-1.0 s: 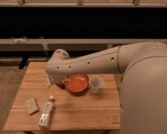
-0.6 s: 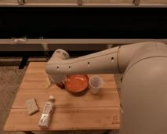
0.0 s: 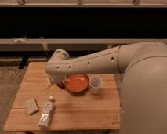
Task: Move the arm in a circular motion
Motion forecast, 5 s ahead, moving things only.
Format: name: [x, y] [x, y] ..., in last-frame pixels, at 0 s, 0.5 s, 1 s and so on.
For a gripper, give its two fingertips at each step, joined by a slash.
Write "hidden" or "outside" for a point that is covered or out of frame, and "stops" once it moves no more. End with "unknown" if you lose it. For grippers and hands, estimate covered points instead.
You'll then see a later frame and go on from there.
robot's right gripper: [47, 88]/[65, 79] [47, 88]/[65, 79] [47, 88]/[65, 79] [47, 88]/[64, 79] [43, 96]/[62, 86] [61, 102]/[82, 95] [81, 95]/[102, 92] [86, 79]/[105, 77] [71, 72]/[89, 68] [52, 73]/[70, 66] [37, 87]/[55, 75]

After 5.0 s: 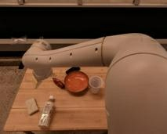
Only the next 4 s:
robot's right gripper: [37, 87]/[55, 75] [36, 102]/[56, 88] [56, 105]/[77, 94] [76, 91]/[95, 86] [79, 77]/[97, 74] [66, 71]/[82, 66] [51, 75]/[67, 67] [41, 89]/[58, 77] [48, 94]/[66, 83]

